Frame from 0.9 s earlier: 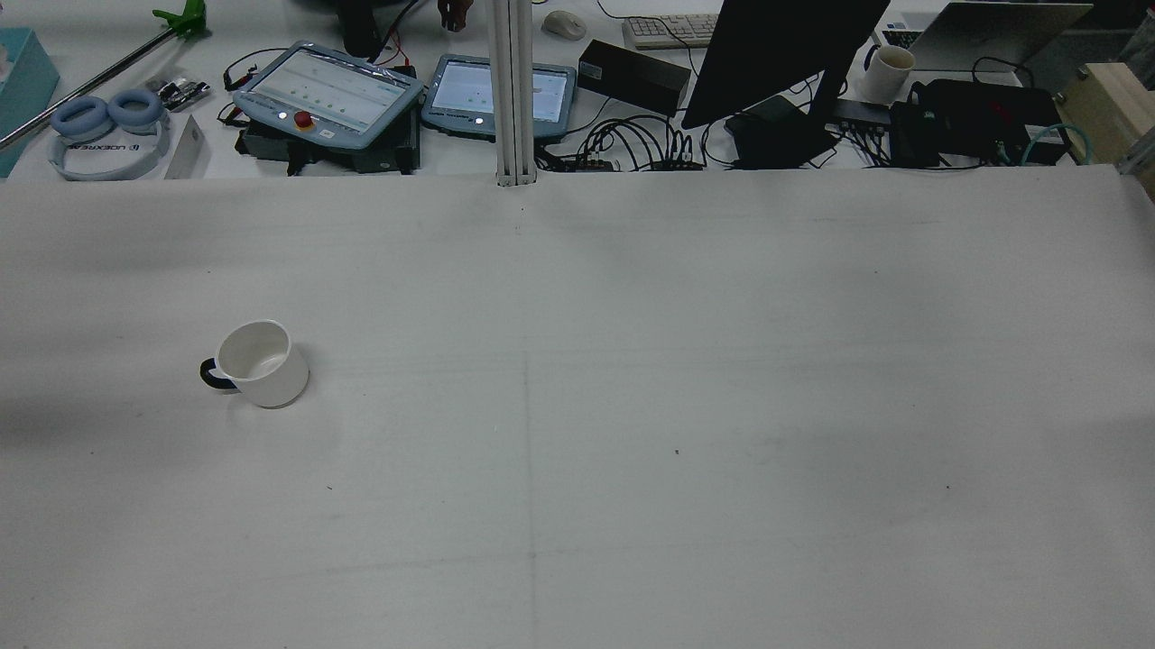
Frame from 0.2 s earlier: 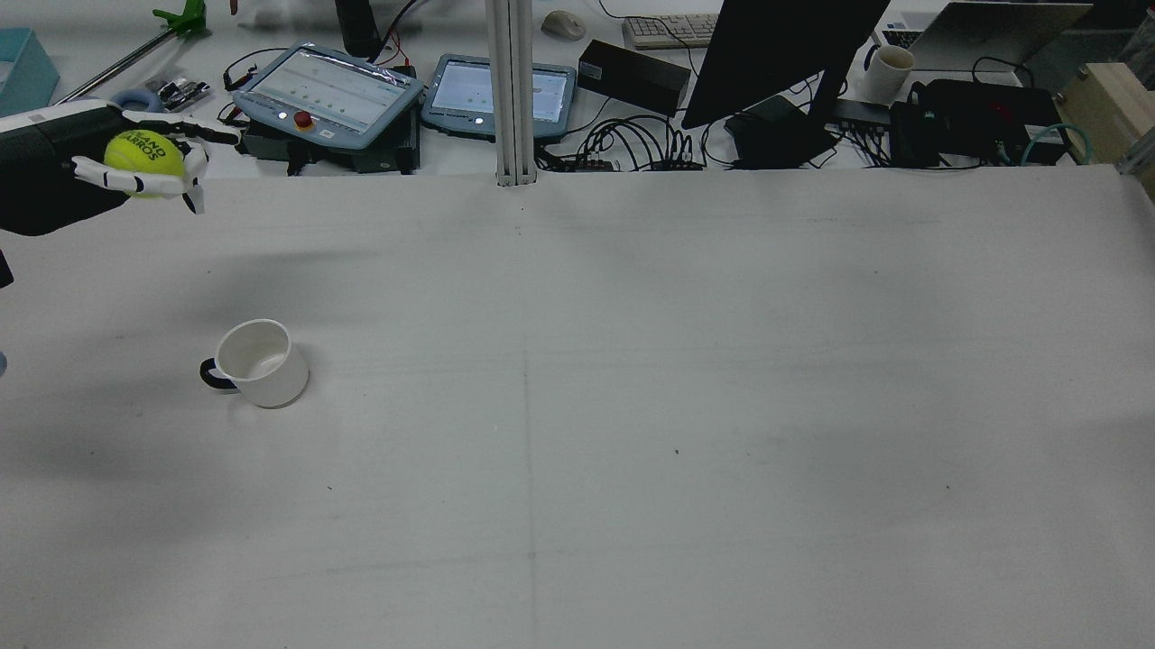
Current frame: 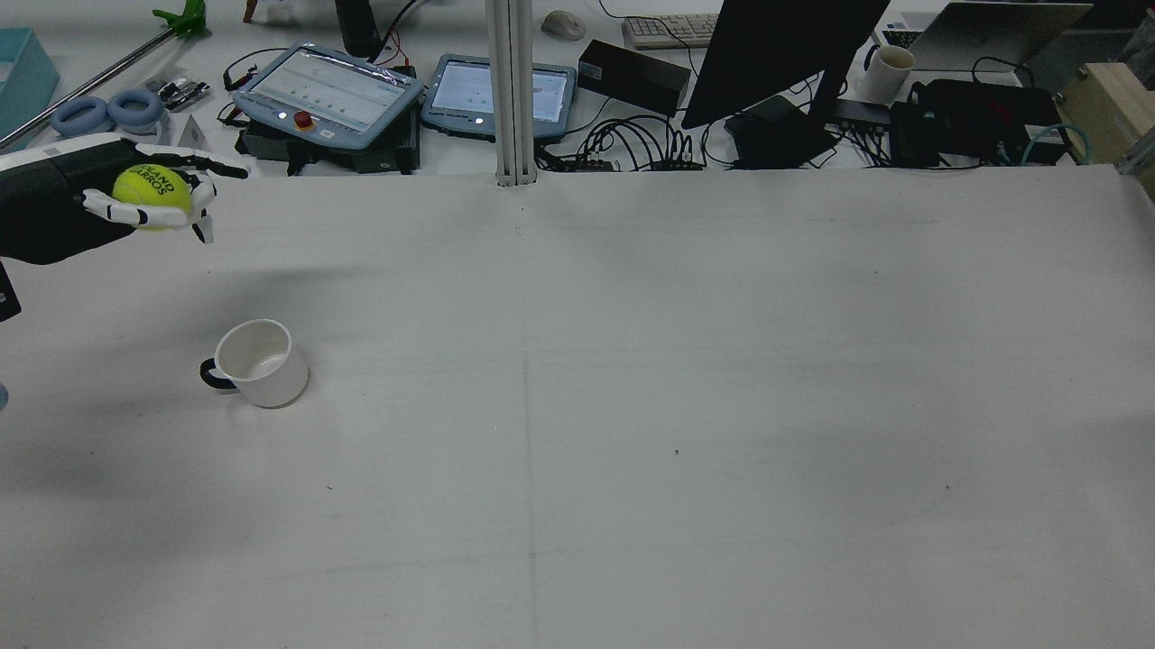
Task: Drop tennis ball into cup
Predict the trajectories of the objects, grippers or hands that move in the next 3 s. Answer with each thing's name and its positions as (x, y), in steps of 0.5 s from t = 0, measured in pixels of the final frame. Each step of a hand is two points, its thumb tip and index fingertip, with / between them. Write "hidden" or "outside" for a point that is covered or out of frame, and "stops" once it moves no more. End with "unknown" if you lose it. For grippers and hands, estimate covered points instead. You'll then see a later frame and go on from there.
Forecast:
yellow tennis ball: (153, 198) (164, 248) (199, 277) (211, 326) (246, 349) (266, 362) (265, 361)
robot hand: (188, 218)/(247, 175) (195, 265)/(263, 220) (205, 280)/(265, 201) (215, 281)/(276, 218) (156, 175)/(211, 104) (119, 110)/(171, 34) outside

